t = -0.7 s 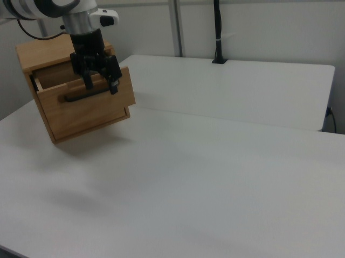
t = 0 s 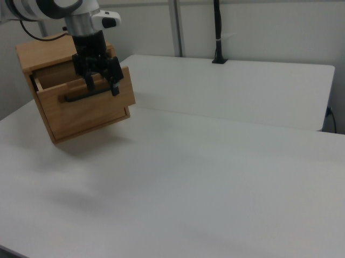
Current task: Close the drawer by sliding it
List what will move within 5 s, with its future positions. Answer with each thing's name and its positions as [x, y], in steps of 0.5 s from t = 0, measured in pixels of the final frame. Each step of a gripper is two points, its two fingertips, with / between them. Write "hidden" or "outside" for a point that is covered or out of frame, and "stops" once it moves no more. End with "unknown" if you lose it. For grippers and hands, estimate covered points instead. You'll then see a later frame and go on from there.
wooden drawer with black handle: [83, 94] [83, 94] [83, 94] [83, 94] [83, 93] [80, 89] [78, 84] [75, 80] stops
black robot gripper: [92, 90]/[116, 95] [100, 96]/[111, 99] [103, 102]/[107, 103] [101, 108]/[105, 108] [99, 113]/[102, 113] [91, 104]/[93, 104] [83, 96]/[85, 95] [77, 86]/[79, 86] [80, 90]/[83, 90] [83, 95]/[86, 94] [88, 97]/[91, 97]

